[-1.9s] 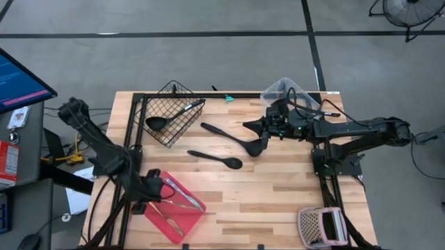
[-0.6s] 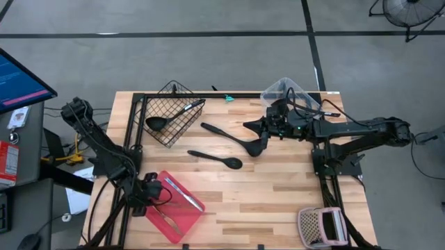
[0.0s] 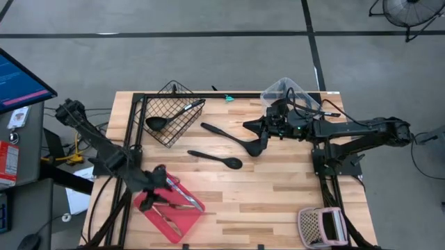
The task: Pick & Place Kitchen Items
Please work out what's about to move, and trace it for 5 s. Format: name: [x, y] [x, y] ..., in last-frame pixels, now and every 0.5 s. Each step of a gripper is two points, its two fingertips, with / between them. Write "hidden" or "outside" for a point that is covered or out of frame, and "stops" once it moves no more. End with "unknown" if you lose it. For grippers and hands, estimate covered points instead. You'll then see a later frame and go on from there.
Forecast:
black slotted spoon: [217, 159] [217, 159] [217, 159] [217, 159] [217, 159] [217, 162] [216, 164] [217, 161] [214, 157] [194, 150] [159, 140]
robot's left gripper: [172, 193]/[169, 203] [194, 154]/[194, 165] [212, 154]/[211, 168] [220, 157]/[219, 170] [221, 156]/[220, 169] [220, 160]/[219, 171] [218, 164]/[218, 165] [218, 162]/[218, 163] [221, 156]/[221, 156] [205, 148]/[204, 149] [161, 138]/[160, 139]
robot's right gripper: [243, 125]/[243, 123] [243, 125]/[243, 123] [243, 125]/[243, 124] [243, 127]/[243, 125] [243, 127]/[243, 126] [243, 129]/[244, 127] [243, 129]/[244, 127] [243, 129]/[244, 127] [245, 126]/[246, 124] [258, 117]/[258, 115] [252, 120]/[252, 118]

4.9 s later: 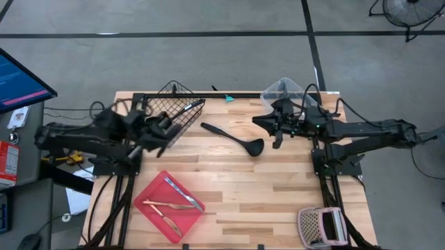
black slotted spoon: [157, 140] [166, 141] [175, 141] [185, 127] [194, 105] [197, 111] [201, 132] [204, 153] [168, 174] [72, 182] [123, 97]
robot's left gripper: [170, 140]/[169, 141] [131, 140]/[130, 141] [150, 143]/[149, 143] [200, 119]/[200, 120] [196, 100]/[196, 101] [204, 110]/[204, 110] [218, 123]/[218, 123] [214, 156]/[215, 155] [170, 176]/[172, 176] [75, 179]/[76, 180] [120, 84]/[121, 85]

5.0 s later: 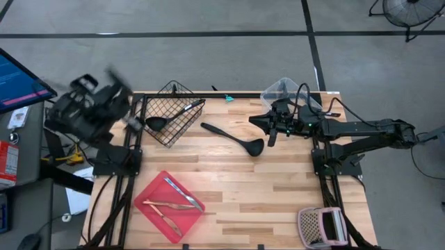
black slotted spoon: [123, 97] [148, 67] [181, 79] [184, 87] [177, 95] [170, 103] [168, 106] [165, 105] [167, 107] [170, 111] [169, 112]
robot's left gripper: [120, 84]/[121, 85] [145, 52]/[146, 52] [194, 76]/[194, 76] [190, 82]/[190, 83] [177, 94]/[178, 94] [174, 99]/[174, 100] [171, 103]/[171, 103] [169, 98]/[169, 99] [169, 100]/[169, 100] [171, 104]/[172, 104] [173, 106]/[173, 106]

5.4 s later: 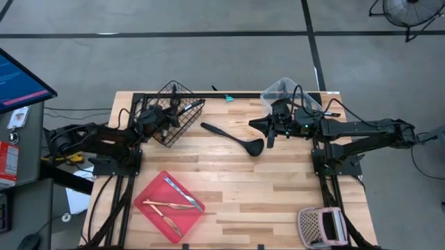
all-black ladle: [235, 139] [235, 139] [235, 139] [235, 139] [238, 134] [243, 125] [236, 128] [234, 103] [207, 115] [194, 126] [193, 128]
robot's left gripper: [173, 106]/[177, 107] [181, 104]/[187, 109] [188, 114]/[190, 123] [190, 123]/[189, 133] [190, 123]/[189, 133] [190, 123]/[189, 133] [190, 123]/[189, 132] [189, 122]/[188, 131] [180, 118]/[175, 129] [185, 115]/[178, 127] [191, 116]/[182, 130]
robot's right gripper: [249, 123]/[249, 122] [250, 126]/[250, 124] [248, 140]/[251, 130] [254, 151]/[254, 140] [262, 156]/[258, 146] [261, 148]/[261, 147] [255, 151]/[255, 151] [245, 142]/[245, 141] [225, 157]/[225, 156] [212, 169]/[212, 168] [212, 171]/[212, 170]

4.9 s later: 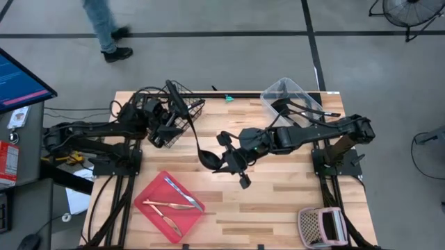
all-black ladle: [193, 128] [194, 128] [193, 129] [190, 132] [193, 128] [201, 121] [204, 114] [189, 105] [174, 97] [175, 99] [174, 104]
robot's left gripper: [192, 116]/[184, 129] [198, 116]/[189, 129] [195, 123]/[186, 135] [191, 128]/[190, 130] [190, 128]/[190, 129] [195, 128]/[195, 129] [211, 110]/[211, 110] [198, 93]/[198, 93] [180, 85]/[181, 85] [180, 90]/[181, 90] [178, 98]/[179, 98]
robot's right gripper: [212, 171]/[212, 170] [212, 171]/[212, 170] [212, 172]/[212, 170] [212, 172]/[212, 171] [211, 169]/[210, 166] [213, 168]/[209, 152] [233, 160]/[231, 141] [243, 149]/[245, 131] [244, 135]/[248, 119] [245, 143]/[248, 127] [243, 144]/[247, 129]

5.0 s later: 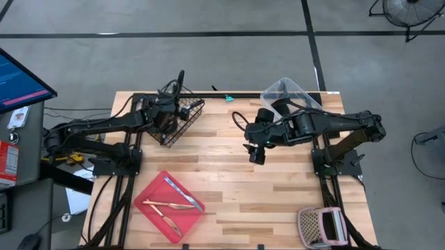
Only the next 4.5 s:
all-black ladle: [174, 104] [173, 108] [175, 110] [176, 113] stops
robot's left gripper: [178, 98]/[179, 98] [178, 99]/[179, 100] [177, 99]/[185, 103] [172, 92]/[183, 98] [158, 87]/[159, 89] [152, 99]/[152, 99] [162, 104]/[162, 104] [158, 111]/[158, 111] [164, 115]/[164, 115] [166, 118]/[166, 118]
robot's right gripper: [243, 144]/[247, 129] [243, 144]/[246, 129] [242, 144]/[246, 129] [239, 143]/[242, 128] [260, 114]/[264, 98] [294, 105]/[294, 105] [297, 113]/[297, 113] [296, 119]/[296, 119] [290, 128]/[290, 128] [287, 138]/[287, 138]

